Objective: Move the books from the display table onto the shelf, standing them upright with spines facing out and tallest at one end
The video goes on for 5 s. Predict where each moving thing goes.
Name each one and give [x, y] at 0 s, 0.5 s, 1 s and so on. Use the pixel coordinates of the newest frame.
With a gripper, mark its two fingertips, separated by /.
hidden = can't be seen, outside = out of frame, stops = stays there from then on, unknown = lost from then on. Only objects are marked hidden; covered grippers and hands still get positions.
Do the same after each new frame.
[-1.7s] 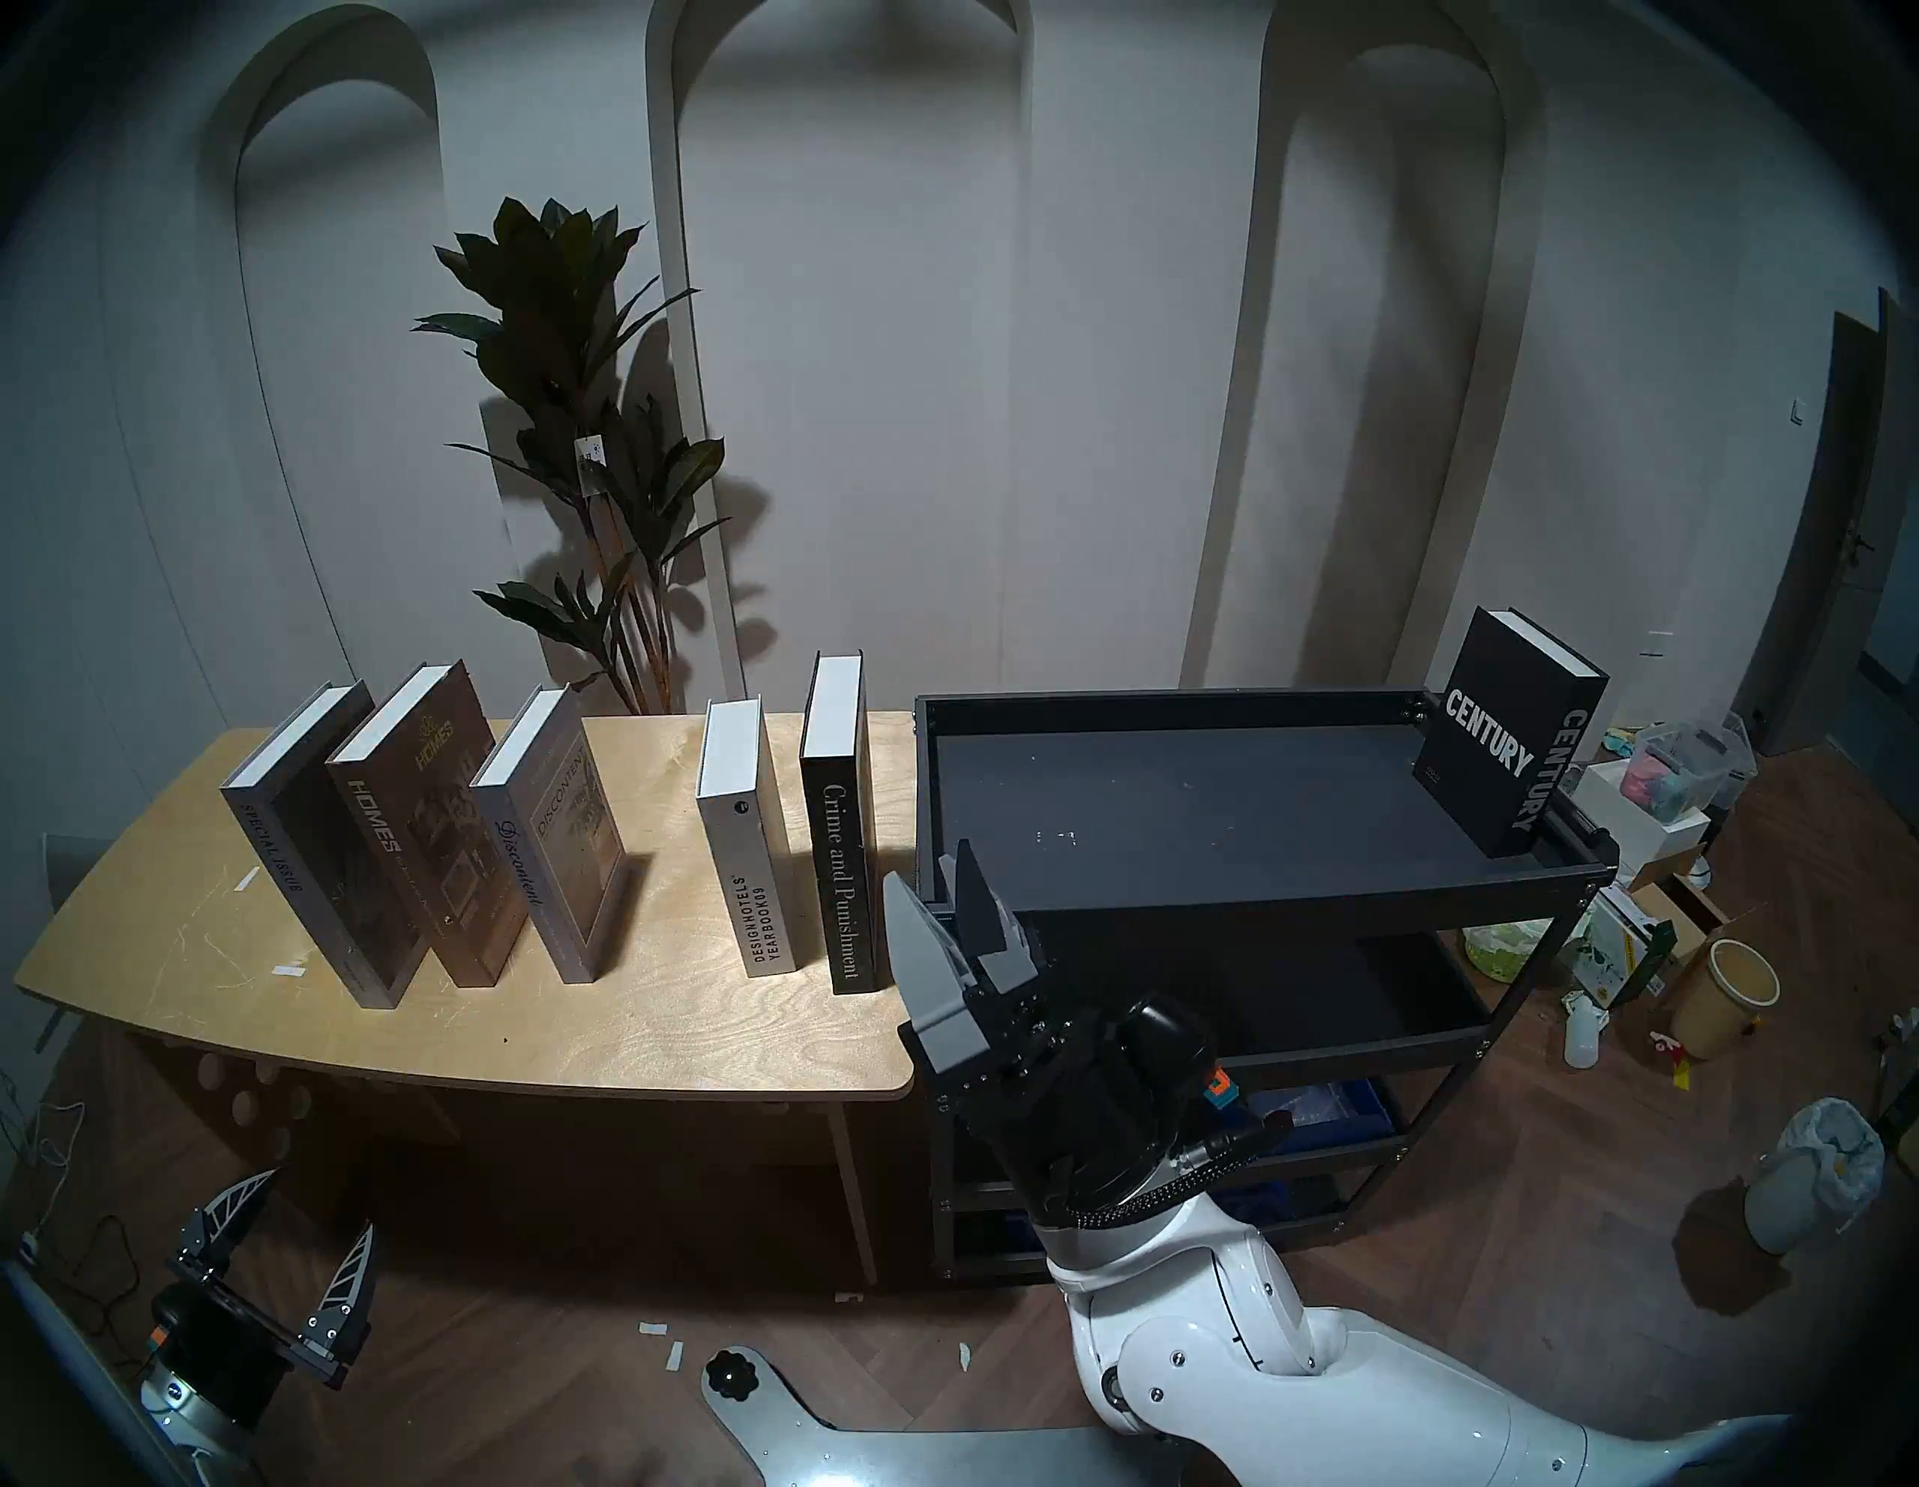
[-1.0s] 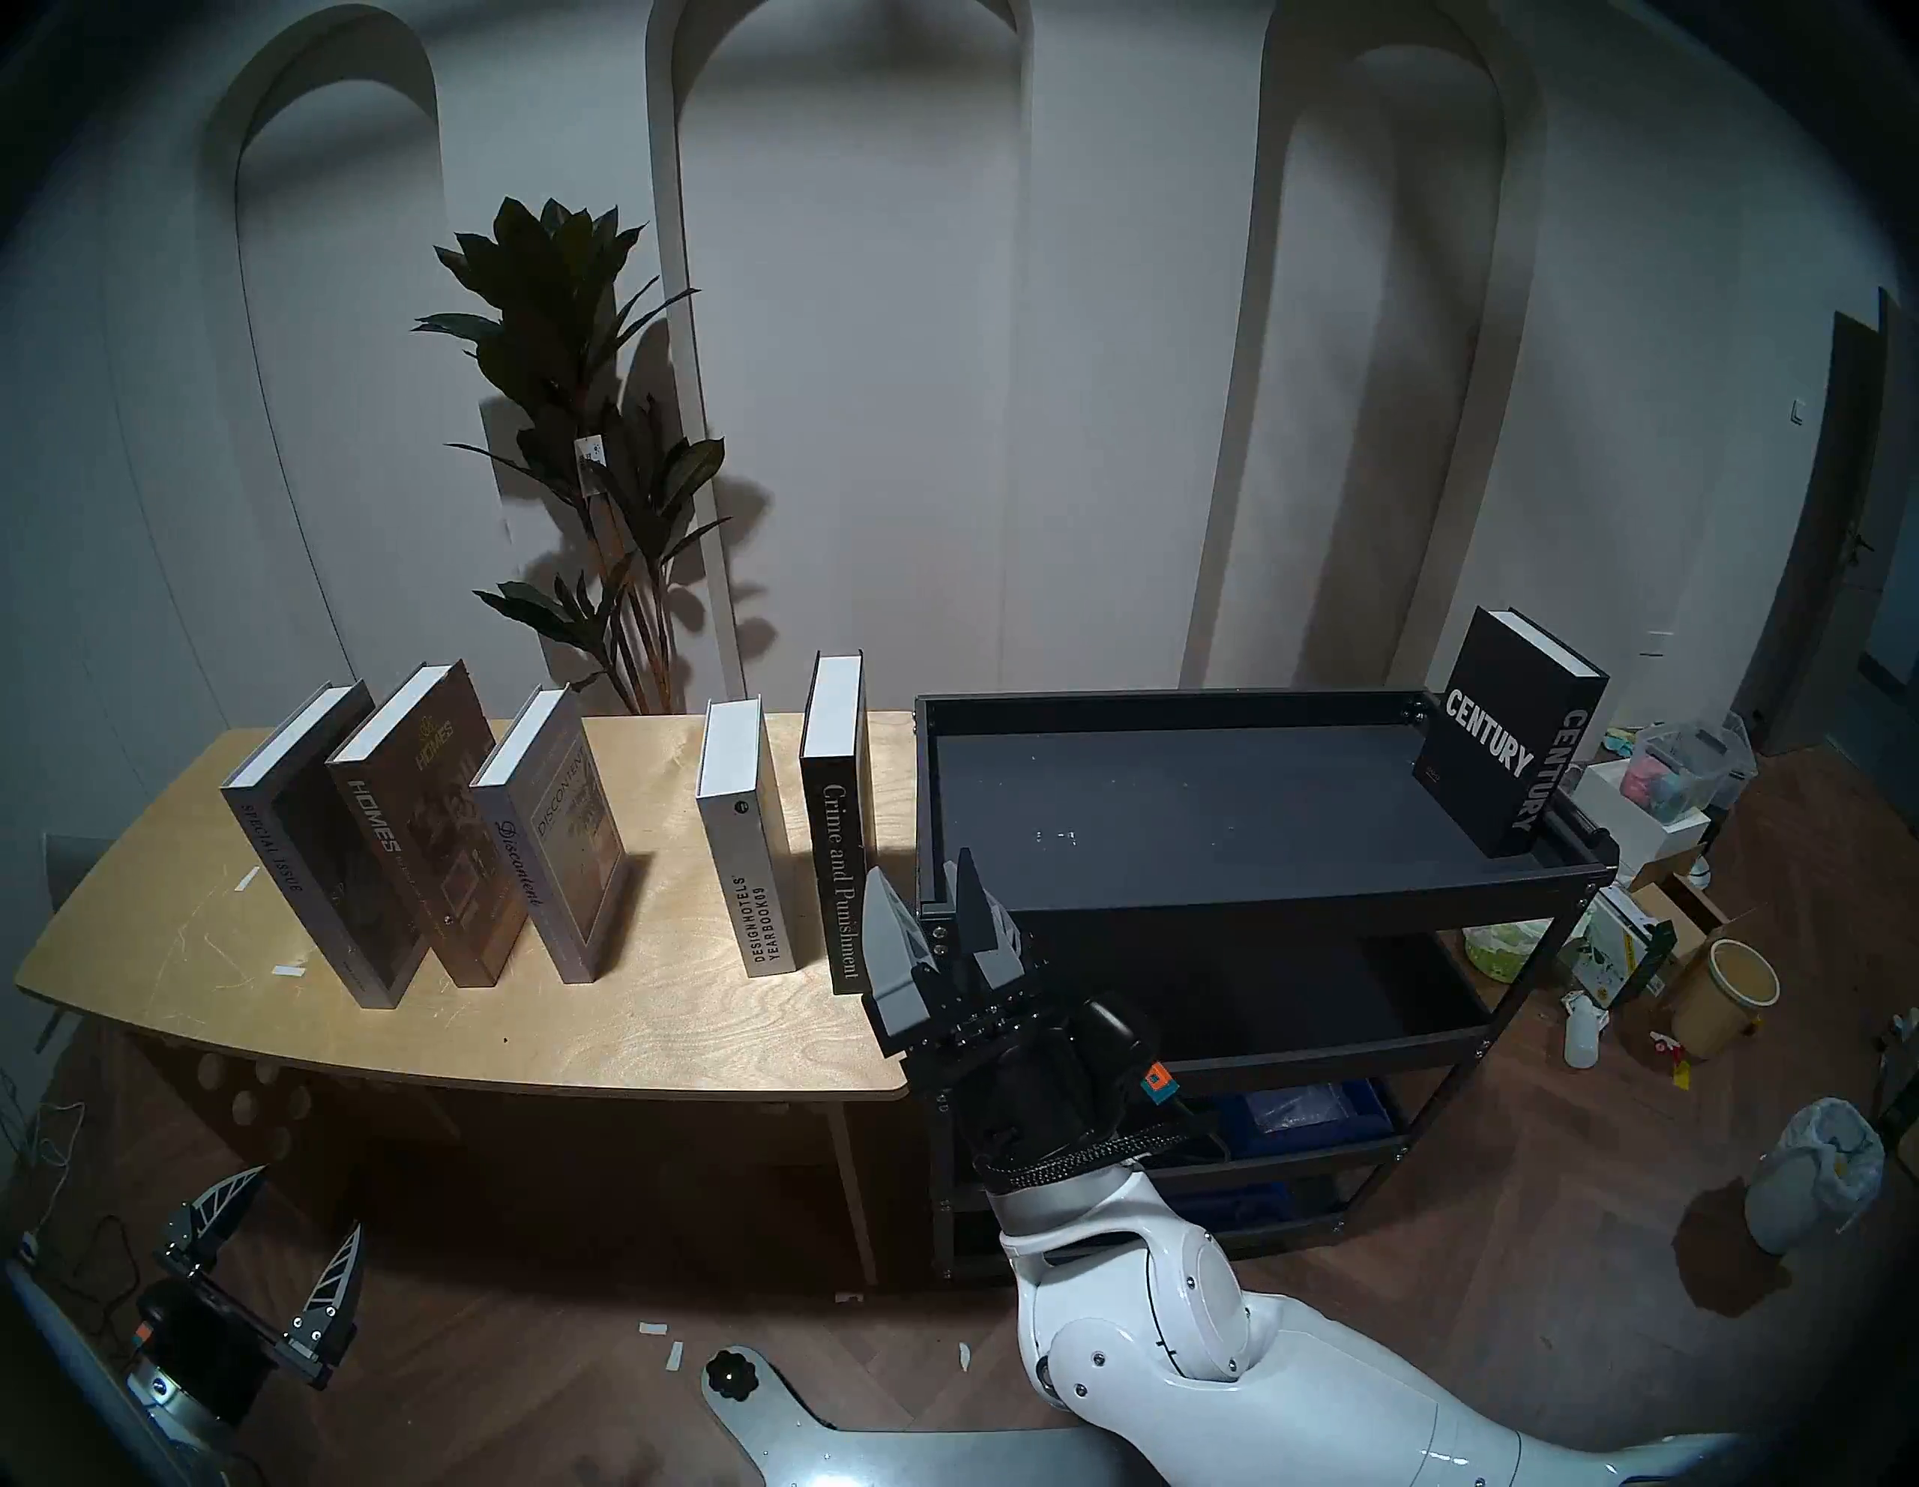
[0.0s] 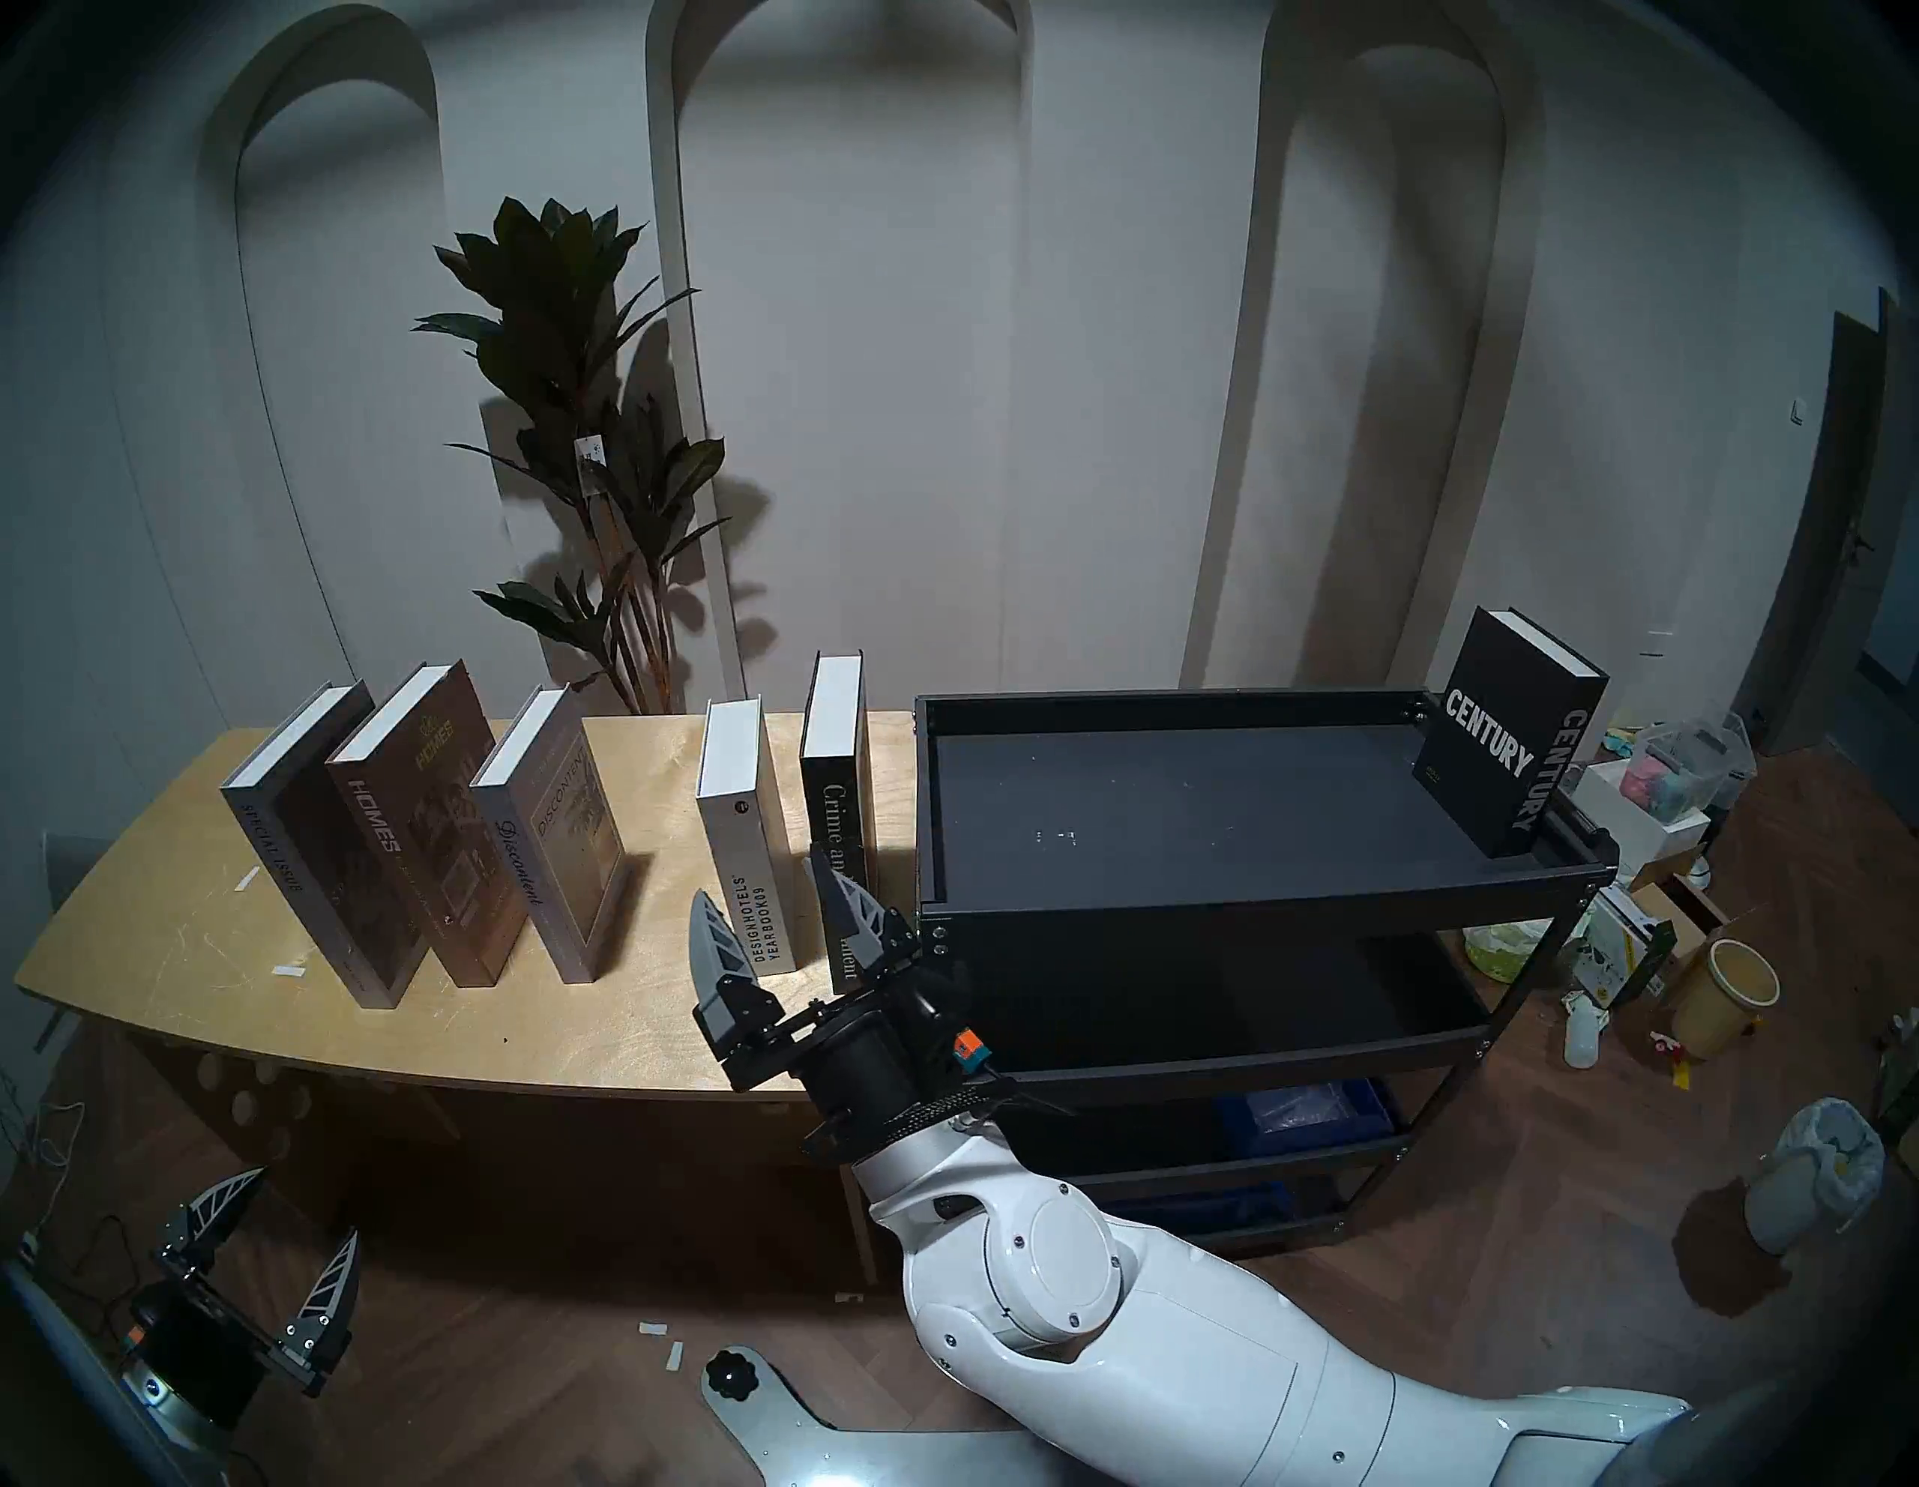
robot's left gripper: [262, 1183]/[344, 1245] [262, 1185]/[343, 1249] [261, 1186]/[340, 1251] [259, 1187]/[337, 1253] [257, 1186]/[334, 1254] [254, 1183]/[331, 1252] [252, 1182]/[328, 1252] [250, 1181]/[324, 1252] [241, 1176]/[313, 1245] [237, 1172]/[308, 1241] [229, 1168]/[299, 1235]
robot's right gripper: [792, 870]/[695, 902] [736, 879]/[632, 919] [732, 875]/[624, 913] [765, 867]/[654, 896] [778, 856]/[665, 879] [772, 852]/[661, 871] [770, 847]/[662, 853] [769, 855]/[666, 851] [674, 902]/[559, 905] [718, 878]/[598, 880] [811, 845]/[699, 840]

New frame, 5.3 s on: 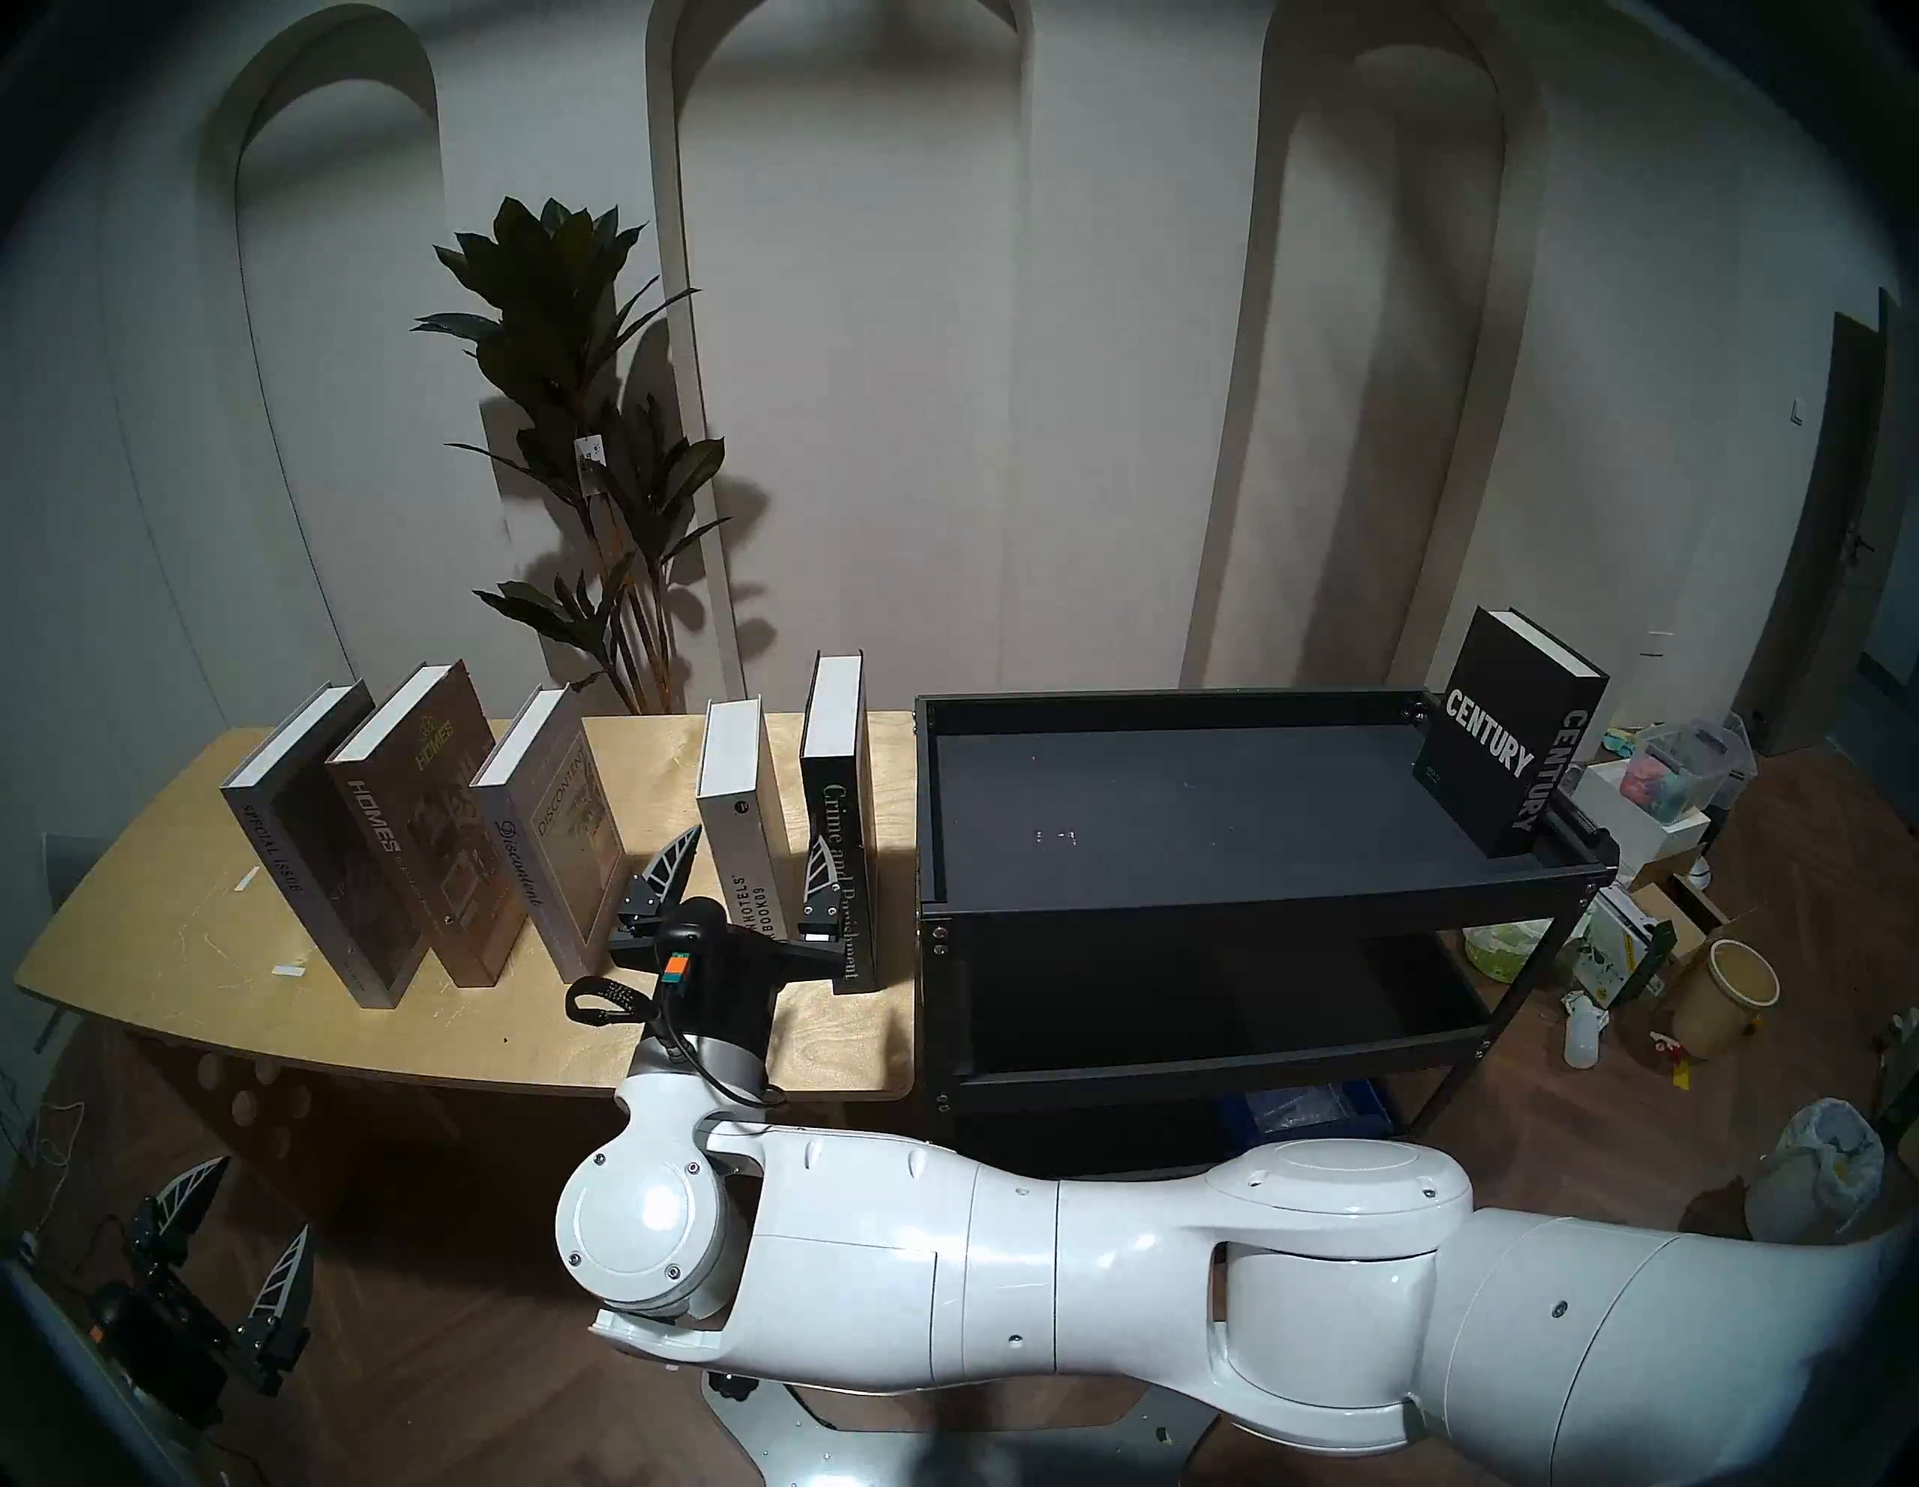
white Design Hotels book: [747, 833] [747, 833] [747, 833] [750, 831] [753, 829] [736, 810] [670, 725] [618, 580] [683, 453] [863, 448] [1064, 471]
robot's right gripper: [799, 840]/[690, 836] [773, 829]/[668, 826] [750, 802]/[648, 802] [760, 779]/[663, 780] [785, 784]/[694, 787] [739, 782]/[694, 784] [672, 699]/[622, 696] [605, 540]/[544, 529] [692, 430]/[626, 411] [929, 307]/[869, 275] [1156, 373]/[1106, 341]

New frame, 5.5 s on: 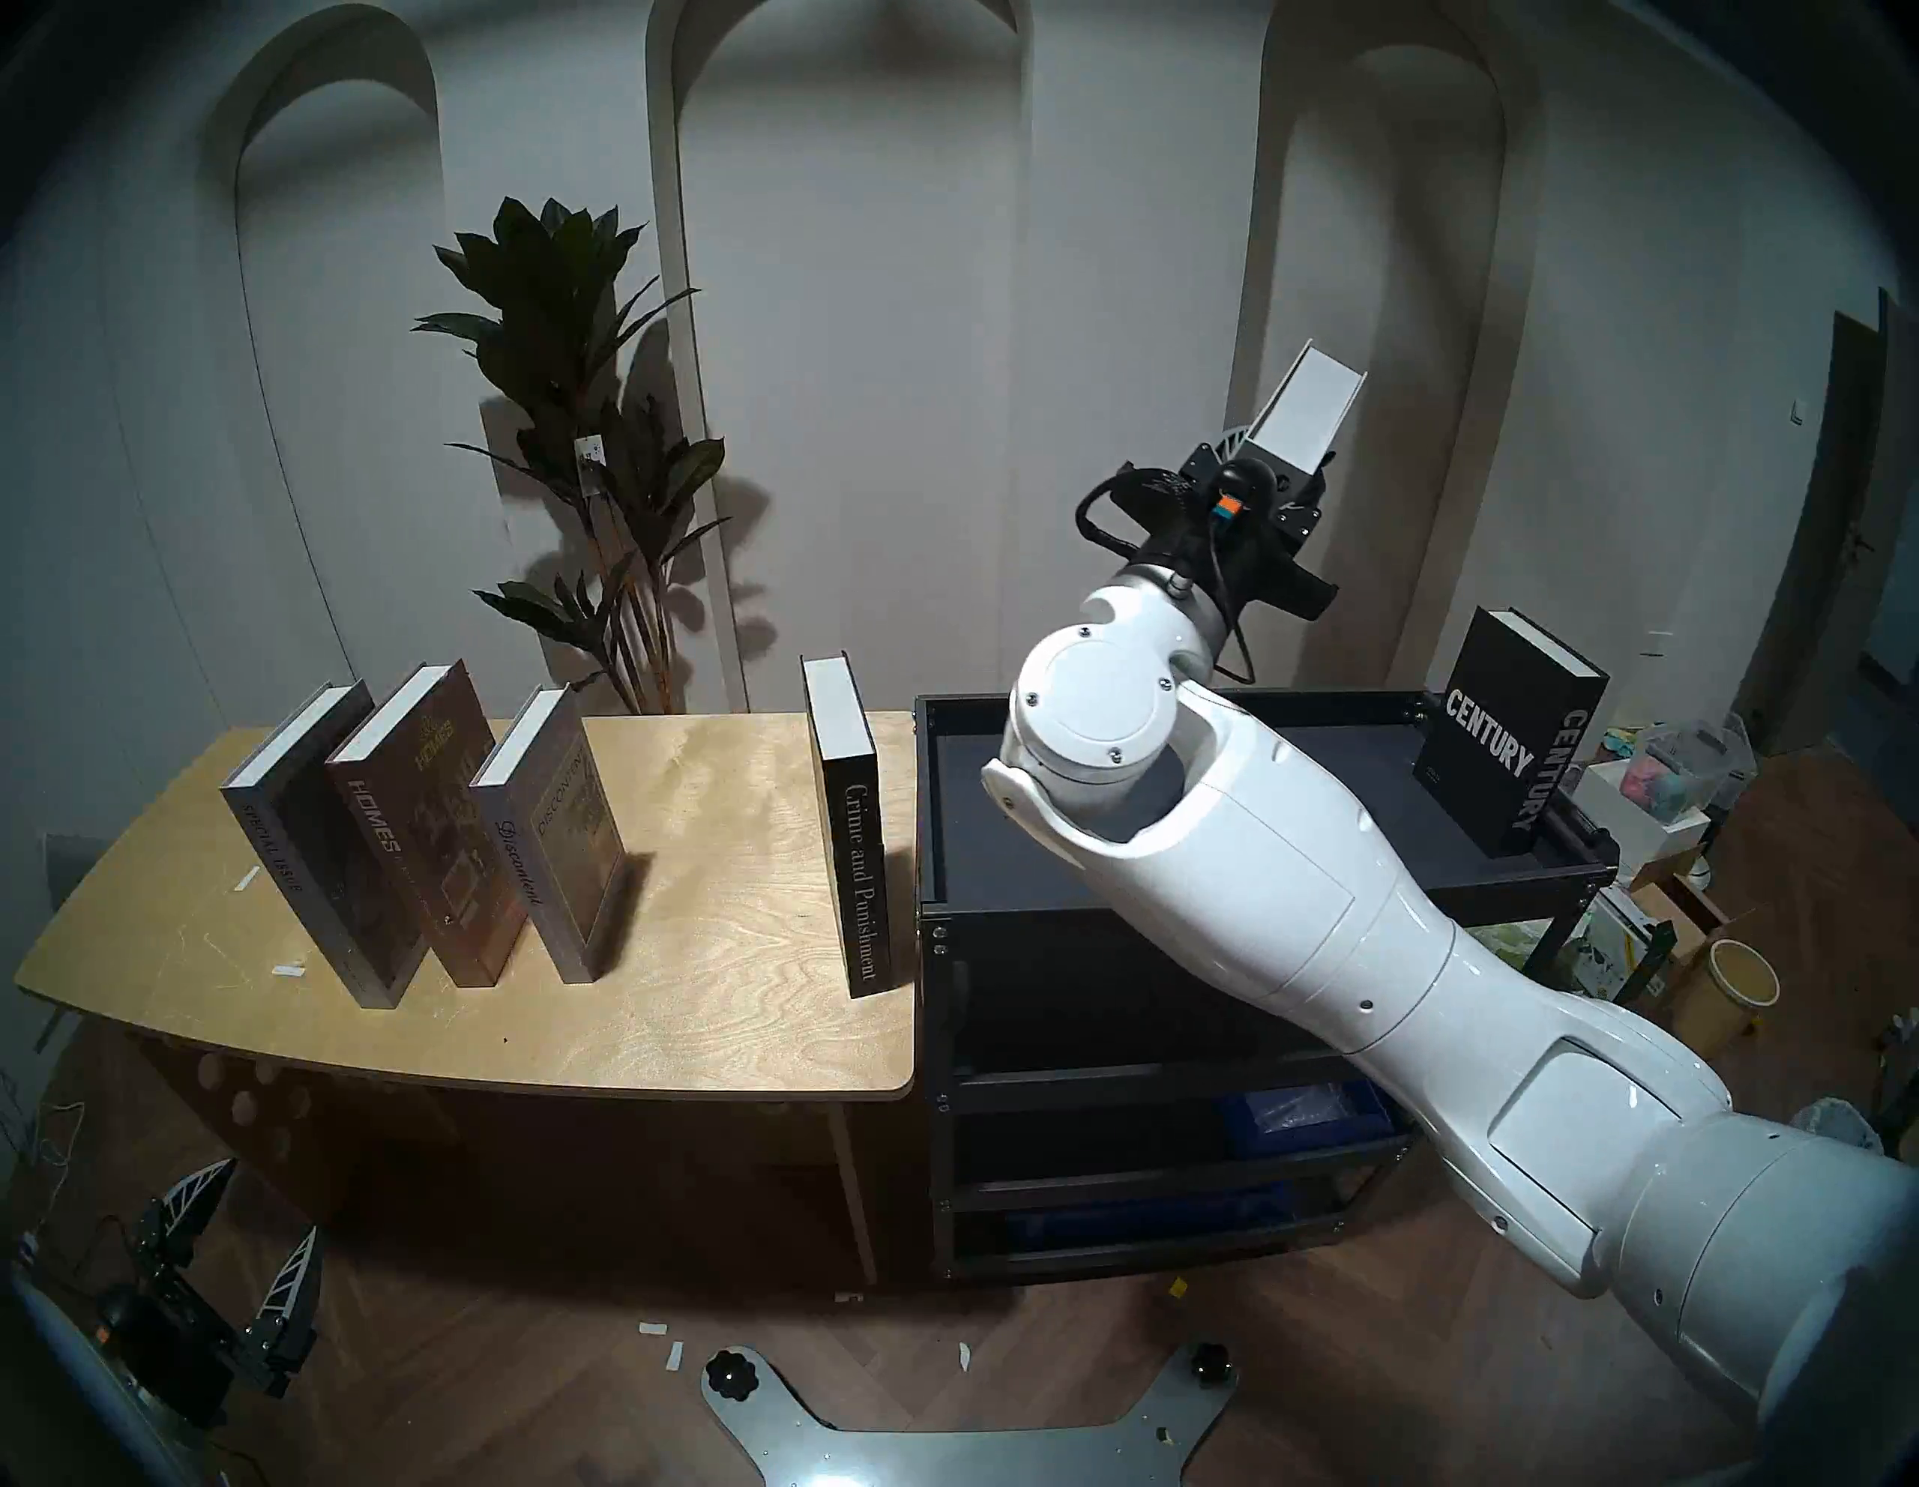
white Design Hotels book: [1265, 495] [1272, 544] [1279, 593] [1338, 612] [1398, 629] [1420, 641] [1433, 652] [1446, 663] [1424, 699] [1459, 688] [1481, 672]
robot's right gripper: [1293, 463]/[1247, 436] [1327, 499]/[1281, 481] [1311, 520]/[1265, 513] [1364, 520]/[1317, 518] [1428, 533]/[1377, 532] [1495, 573]/[1442, 568] [1463, 618]/[1419, 612] [1474, 594]/[1432, 592] [1449, 602]/[1402, 605] [1498, 622]/[1454, 617] [1529, 578]/[1488, 575]

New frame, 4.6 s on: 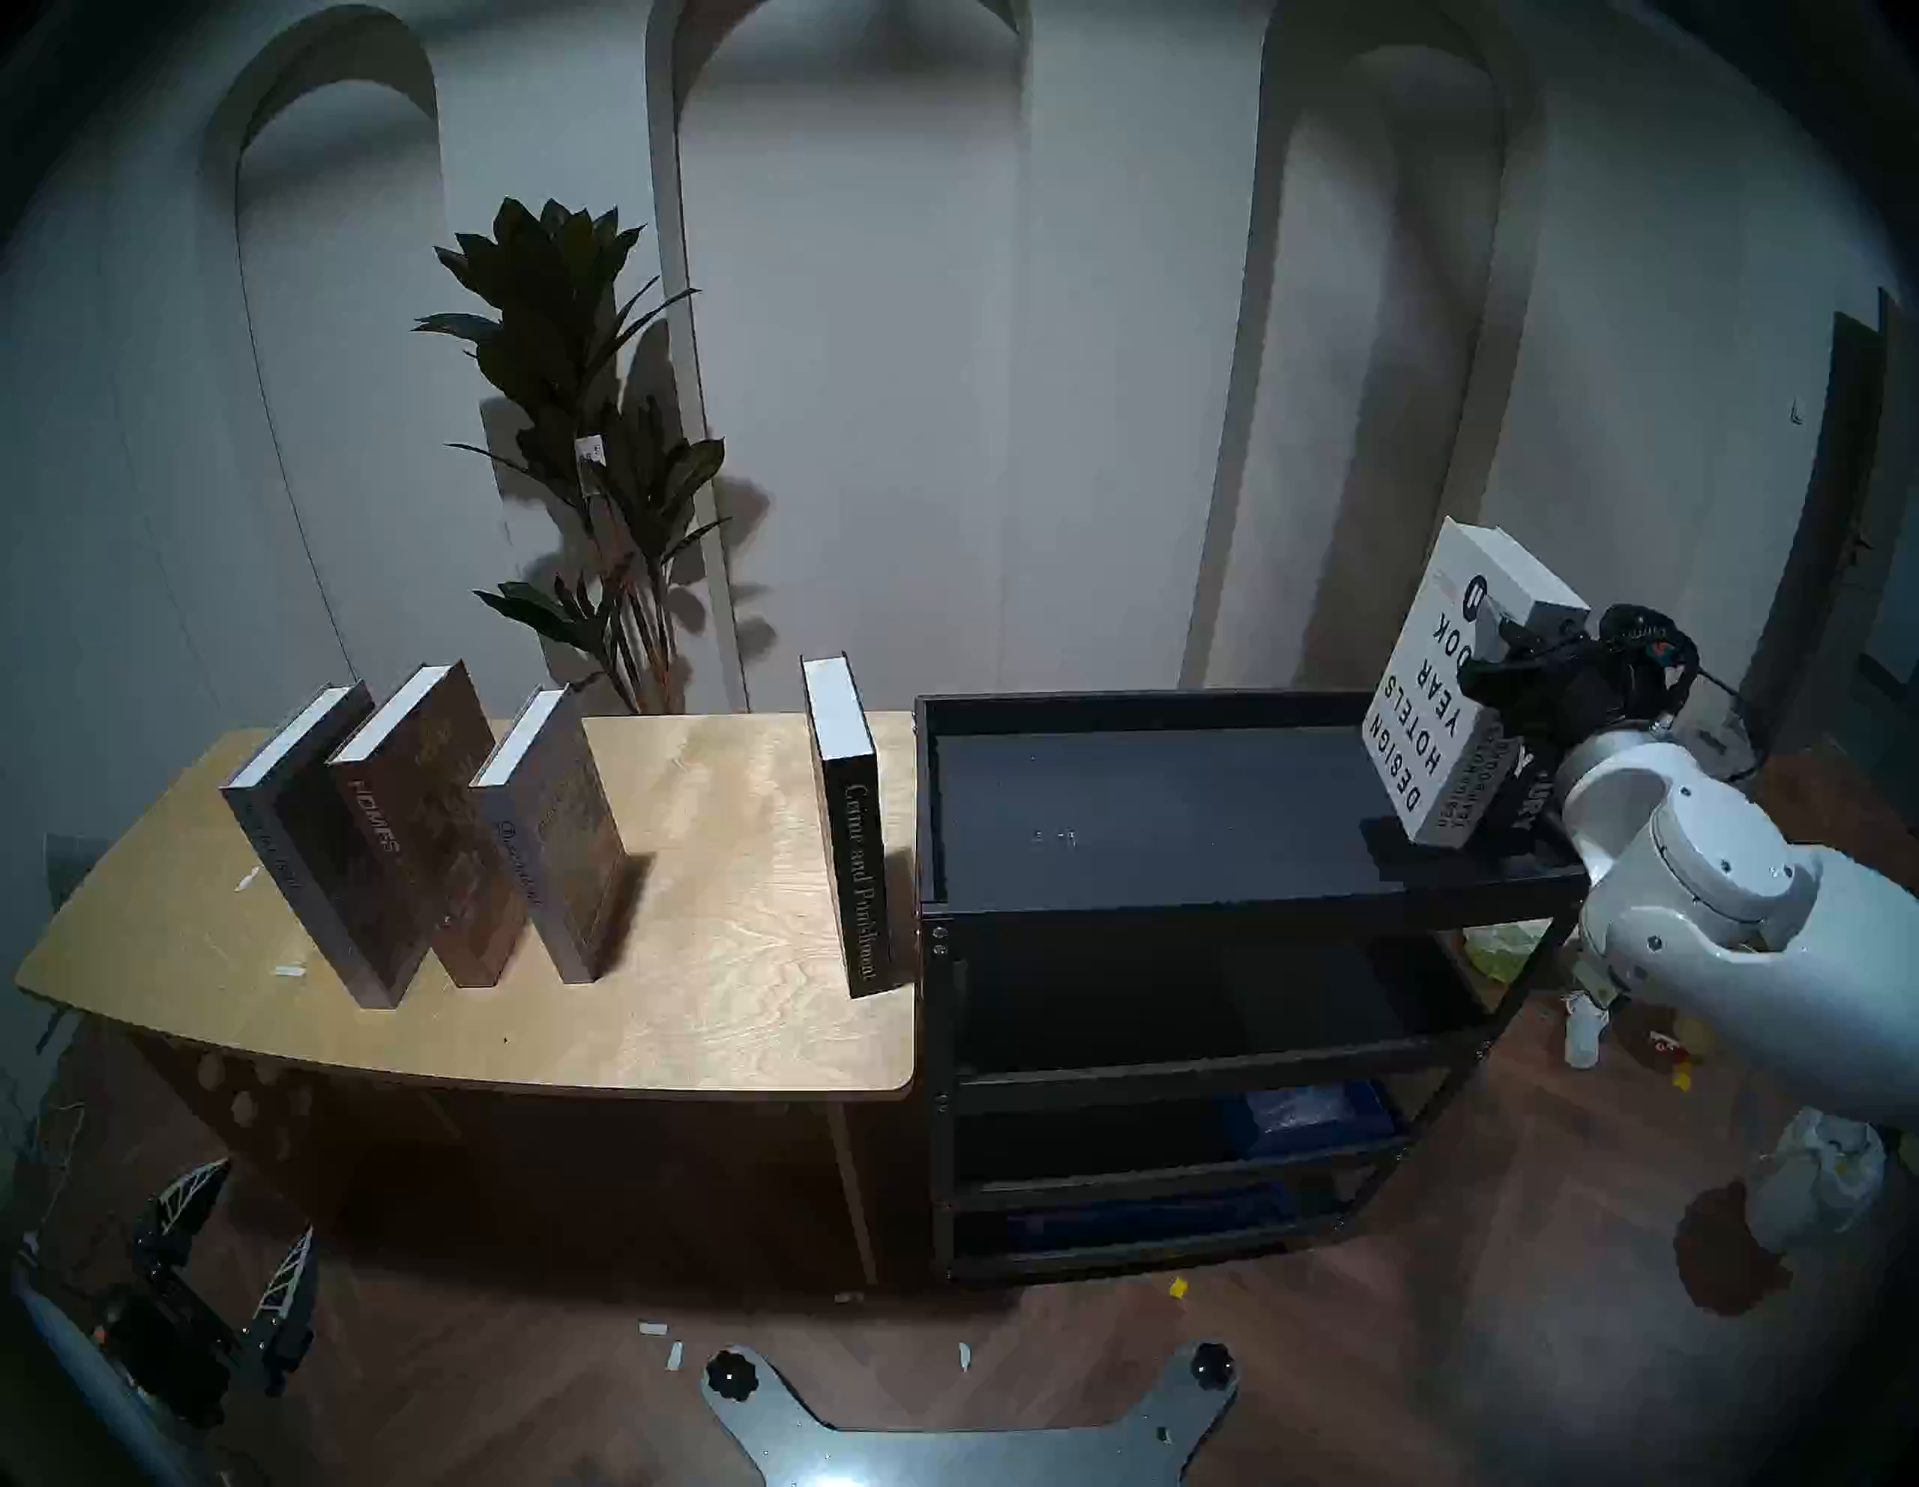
white Design Hotels book: [1469, 684] [1484, 669] [1493, 669] [1520, 684] [1535, 708] [1526, 703] [1517, 699] [1512, 706] [1493, 718] [1493, 731] [1508, 743]
robot's right gripper: [1515, 608]/[1471, 602] [1526, 579]/[1485, 577] [1528, 574]/[1492, 575] [1559, 593]/[1523, 594] [1576, 623]/[1541, 624] [1558, 646]/[1524, 646] [1556, 613]/[1522, 613] [1554, 615]/[1520, 614] [1518, 650]/[1485, 651] [1526, 638]/[1493, 640] [1552, 672]/[1520, 672]

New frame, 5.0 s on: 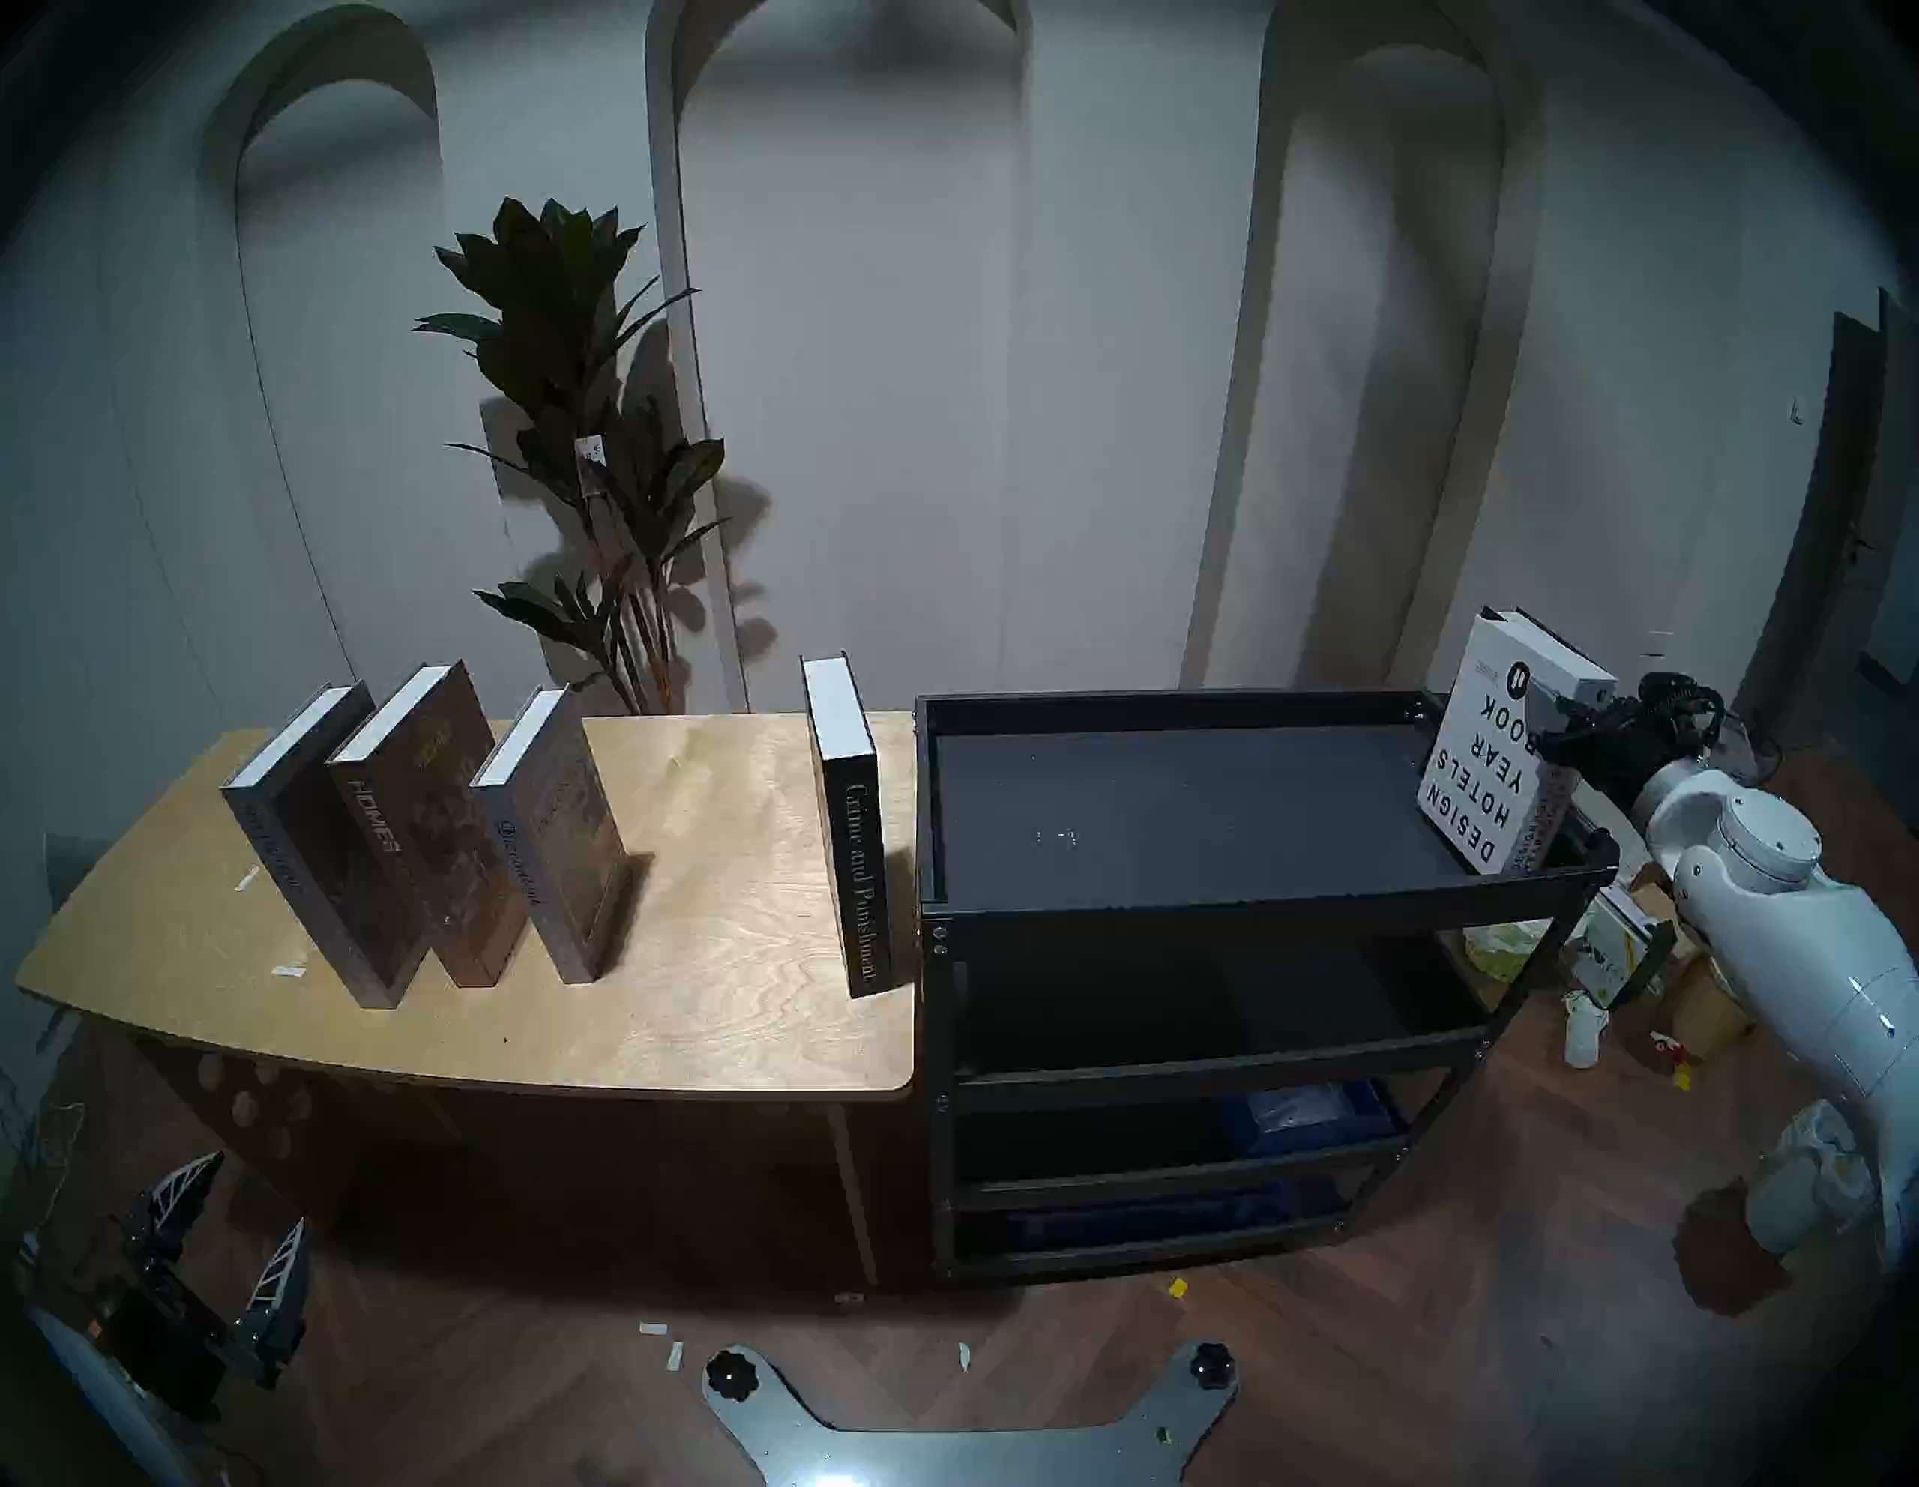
robot's left gripper: [225, 1164]/[296, 1228] [225, 1163]/[295, 1227] [221, 1159]/[290, 1222] [224, 1162]/[293, 1224] [228, 1165]/[298, 1229] [233, 1169]/[304, 1234] [240, 1173]/[312, 1240] [245, 1177]/[318, 1245] [225, 1173]/[293, 1241] [189, 1127]/[250, 1196] [166, 1062]/[221, 1120]
robot's right gripper: [1552, 672]/[1520, 672] [1578, 707]/[1546, 707] [1629, 722]/[1559, 721] [1637, 719]/[1567, 715] [1645, 665]/[1573, 656] [1601, 626]/[1533, 600] [1445, 663]/[1387, 621] [1310, 710]/[1246, 669] [1170, 727]/[1097, 689] [1050, 749]/[961, 715] [1000, 778]/[895, 755]

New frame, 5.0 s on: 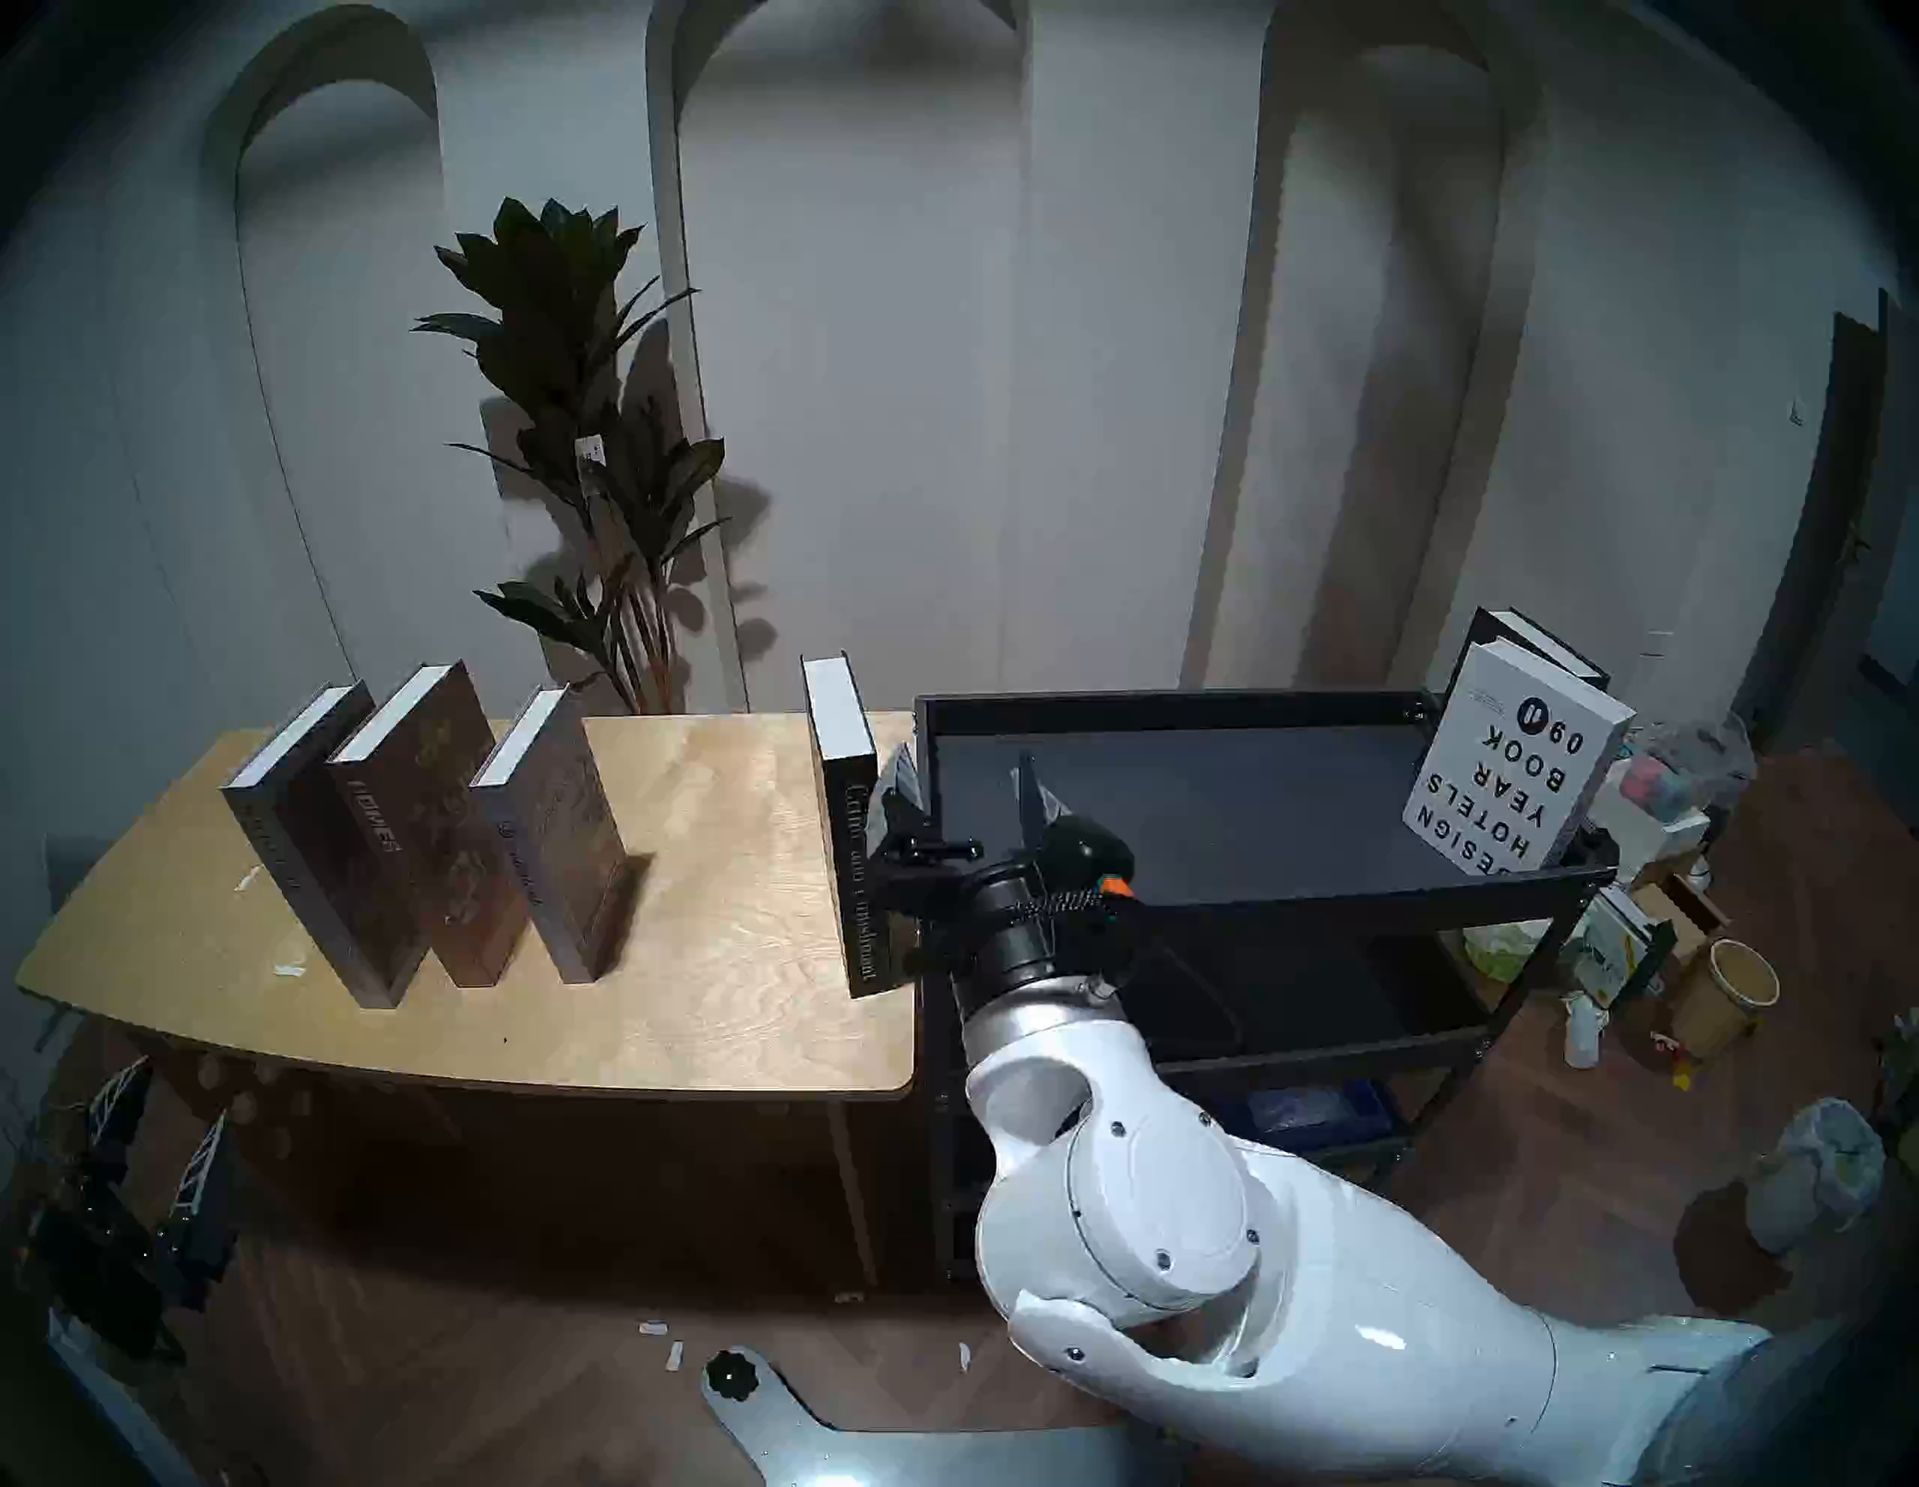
robot's left gripper: [166, 1062]/[221, 1120] [175, 1020]/[216, 1075] [184, 980]/[184, 1029] [302, 967]/[273, 1007] [451, 1004]/[467, 1010] [371, 868]/[436, 869] [372, 806]/[477, 838] [364, 803]/[467, 828] [444, 790]/[546, 805] [418, 777]/[519, 785] [431, 784]/[527, 788]
robot's right gripper: [1000, 778]/[895, 755] [1043, 837]/[936, 820] [1178, 877]/[1068, 862] [1272, 922]/[1164, 905] [1288, 906]/[1189, 891] [1277, 889]/[1181, 873] [1268, 880]/[1174, 865] stops

